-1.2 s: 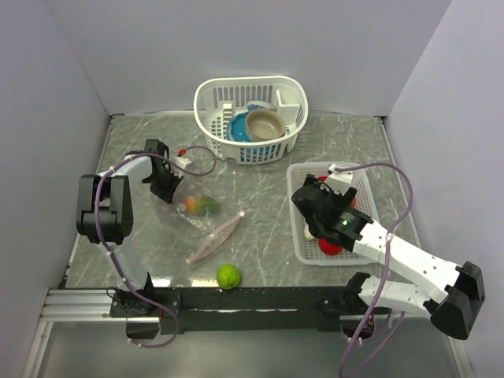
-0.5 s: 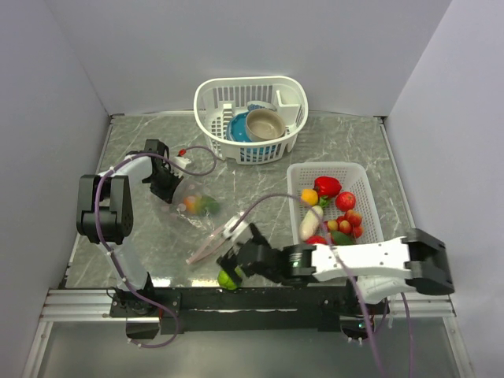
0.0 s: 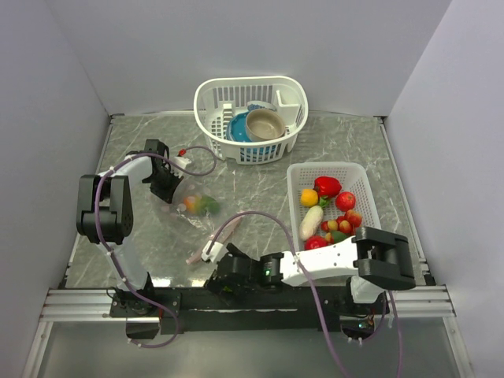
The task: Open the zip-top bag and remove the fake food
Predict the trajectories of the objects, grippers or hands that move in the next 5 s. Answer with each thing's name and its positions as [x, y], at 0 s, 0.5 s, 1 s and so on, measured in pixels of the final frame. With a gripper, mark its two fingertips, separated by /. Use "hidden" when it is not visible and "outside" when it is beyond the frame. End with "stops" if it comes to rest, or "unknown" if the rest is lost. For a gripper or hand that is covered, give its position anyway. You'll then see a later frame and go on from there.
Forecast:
round green fake fruit: [225, 284] hidden hidden hidden [305, 209] stops
orange and green fake mango: [201, 206] [201, 206] [201, 206] [201, 206] [201, 205] [200, 205] [204, 211] [205, 214] [206, 217] [207, 220] [204, 221]
robot's left gripper: [171, 202]/[171, 202] [170, 203]/[170, 203] [170, 204]/[170, 204] [170, 204]/[170, 204] [170, 204]/[170, 204] [173, 206]/[173, 206] [182, 214]/[182, 214] [184, 219]/[184, 219] [184, 220]/[184, 220] stops
robot's right gripper: [219, 292]/[233, 268] [222, 276]/[232, 260] [286, 198]/[306, 200] [292, 201]/[321, 205] [242, 241]/[242, 241] [211, 231]/[213, 229] [193, 217]/[213, 206] [191, 220]/[210, 208] [197, 235]/[212, 225] [197, 237]/[217, 225] [188, 226]/[208, 218]

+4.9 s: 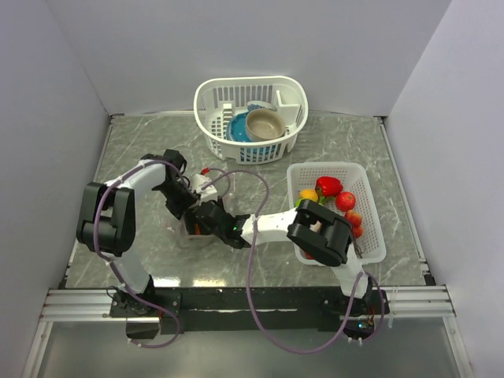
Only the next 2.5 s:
clear zip-top bag with pink zipper: [200, 218] [198, 213] [196, 214] [212, 219] [217, 219] [217, 219]
orange and green fake mango: [202, 221] [214, 222] [236, 220] hidden [314, 225] hidden
robot's left gripper: [187, 223]/[187, 223] [180, 209]/[180, 209] [161, 193]/[161, 193] [181, 193]/[185, 196] [190, 144]/[210, 157] [170, 177]/[194, 190]
robot's right gripper: [188, 227]/[209, 218] [200, 227]/[218, 219] [229, 228]/[248, 220] [294, 209]/[316, 214] [305, 199]/[333, 208] [290, 208]/[319, 210]

